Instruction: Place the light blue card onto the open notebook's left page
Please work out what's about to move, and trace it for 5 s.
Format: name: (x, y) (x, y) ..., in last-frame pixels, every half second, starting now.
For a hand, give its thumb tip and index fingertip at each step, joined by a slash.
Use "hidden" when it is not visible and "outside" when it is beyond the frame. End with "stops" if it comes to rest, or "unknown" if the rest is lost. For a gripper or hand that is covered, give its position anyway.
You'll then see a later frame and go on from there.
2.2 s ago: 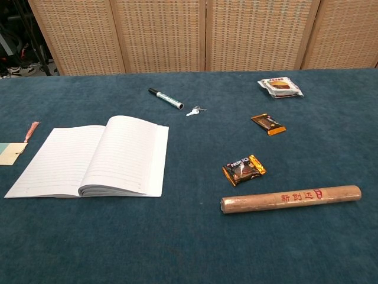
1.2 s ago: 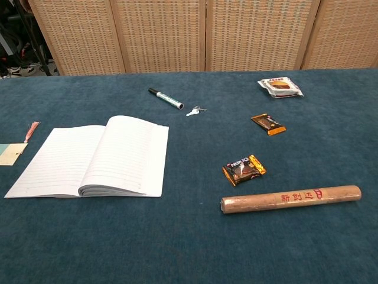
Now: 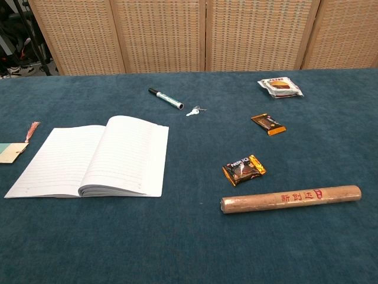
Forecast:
light blue card with tassel: (8, 152) (9, 143) (12, 133) (24, 128) (49, 125) (50, 131) (62, 144) (62, 150) (56, 154) (60, 153) (56, 157)
five-fingered robot hand: outside outside outside (4, 131)/(22, 111) (27, 129)/(61, 109) (27, 131)/(63, 113) (40, 141)/(76, 125) (40, 144)/(77, 130) (33, 148)/(71, 134) (39, 147)/(76, 134) (33, 150)/(71, 137)

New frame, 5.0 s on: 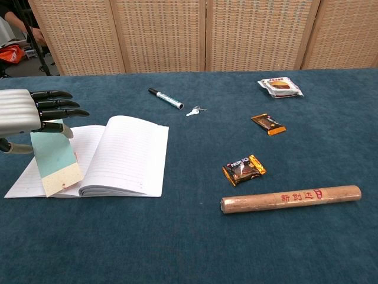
light blue card with tassel: (56, 157) (59, 161) (60, 162) (60, 162) (60, 162) (60, 162) (60, 162) (60, 162) (61, 162) (62, 161) (66, 159)
five-fingered robot hand: (33, 150)/(71, 137) (32, 143)/(74, 125) (30, 144)/(73, 111) (11, 159)/(57, 113) (0, 172)/(23, 132) (0, 176)/(36, 139) (0, 178)/(44, 144) (1, 178)/(49, 146) (1, 178)/(49, 148) (7, 176)/(53, 146) (17, 173)/(60, 142)

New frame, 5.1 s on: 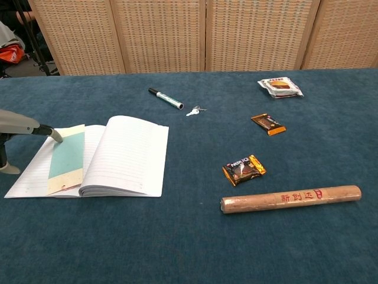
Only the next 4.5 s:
light blue card with tassel: (67, 159) (71, 157) (73, 156) (77, 156) stops
five-fingered robot hand: (19, 172)/(61, 141) (30, 168)/(70, 137) (38, 167)/(77, 137) (46, 167)/(83, 136) (50, 170)/(88, 138) (49, 175)/(90, 141) (50, 165)/(89, 132) (47, 134)/(83, 96) outside outside

